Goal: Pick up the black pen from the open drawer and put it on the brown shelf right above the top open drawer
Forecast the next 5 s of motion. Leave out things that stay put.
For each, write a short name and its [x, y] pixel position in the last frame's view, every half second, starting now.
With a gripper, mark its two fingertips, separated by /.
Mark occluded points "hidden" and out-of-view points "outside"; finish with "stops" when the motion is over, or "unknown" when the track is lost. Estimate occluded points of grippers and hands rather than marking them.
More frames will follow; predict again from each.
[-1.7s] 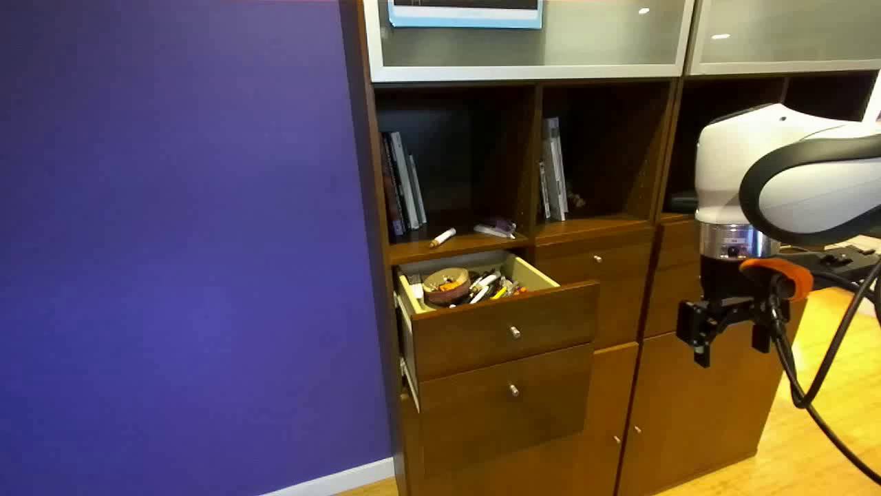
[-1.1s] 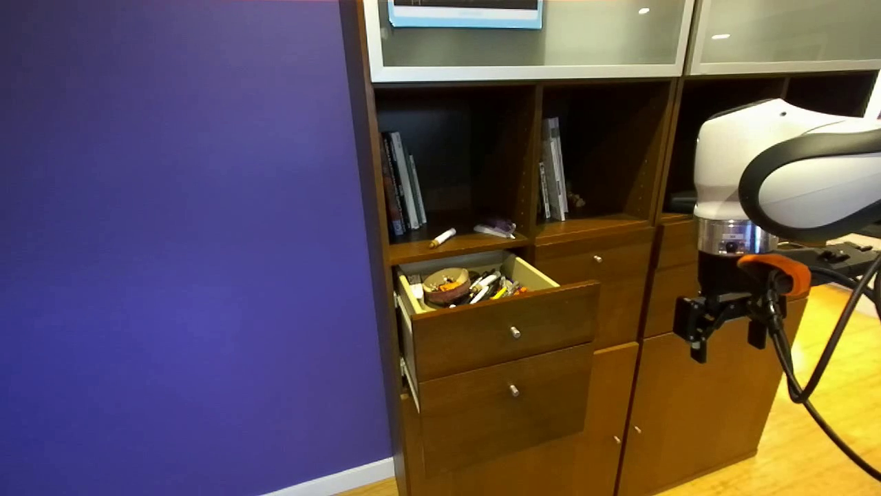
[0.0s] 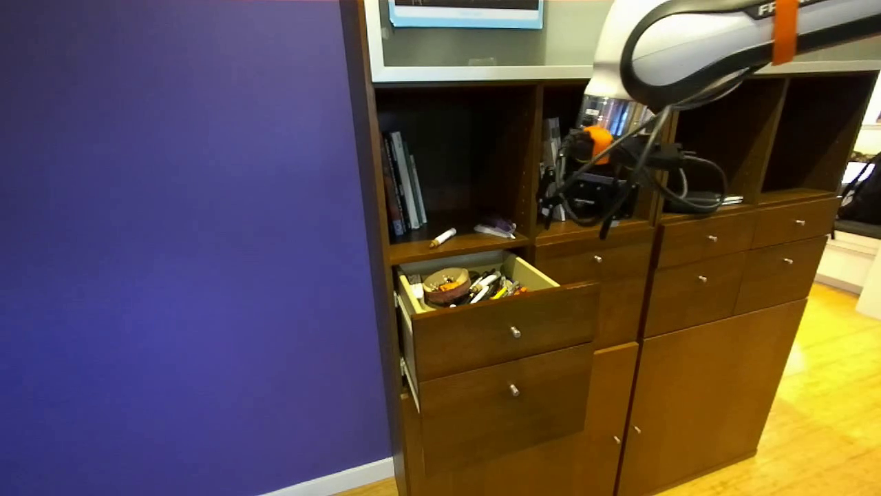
gripper: [600, 237]/[549, 227] [553, 258]/[509, 244] [554, 252]/[511, 238] [534, 256]/[495, 241] [513, 276]/[477, 261] [502, 283]/[474, 269] [496, 281]/[473, 268] [492, 278]/[474, 268] [500, 279]/[479, 266] [506, 287]/[490, 276] [508, 291]/[489, 279]

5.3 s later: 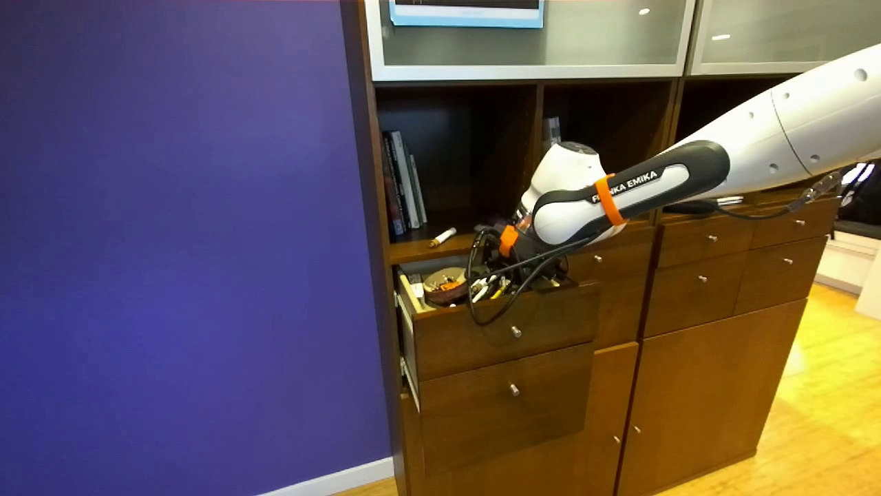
black pen: [478, 293] [478, 294] [476, 295] [480, 292] [484, 289] [491, 282] [500, 269] [500, 254] [493, 230] [474, 225] [457, 232]
gripper: [506, 290]/[489, 280] [497, 289]/[480, 279] [491, 289]/[479, 282] [487, 285]/[482, 282] [491, 279]/[487, 277] [499, 277]/[495, 275] [509, 264]/[505, 262] [507, 253]/[503, 251] [495, 230]/[490, 228] [476, 226]/[472, 223] [465, 230]/[462, 227]

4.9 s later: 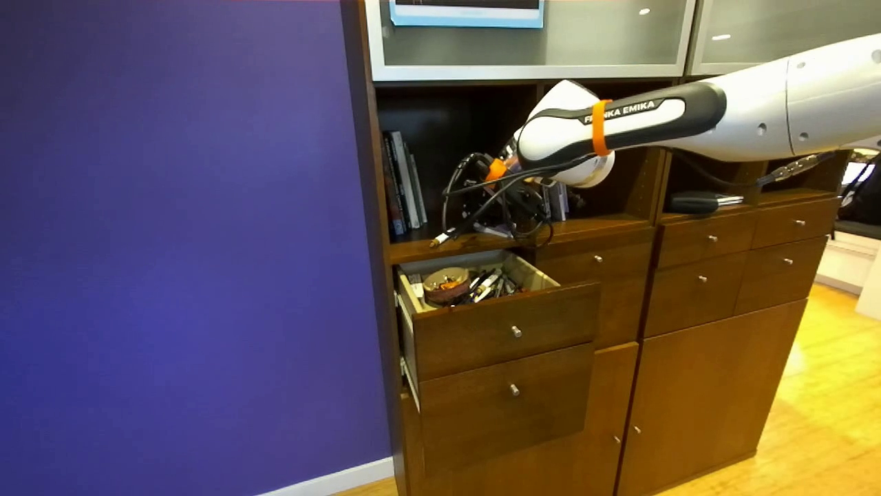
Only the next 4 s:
gripper: [466, 229]/[463, 226] [461, 230]/[458, 227] [459, 232]/[455, 229] [460, 238]/[449, 227] [468, 236]/[446, 214] [478, 236]/[447, 214] [509, 231]/[473, 211] [561, 225]/[517, 212] [623, 217]/[575, 214]

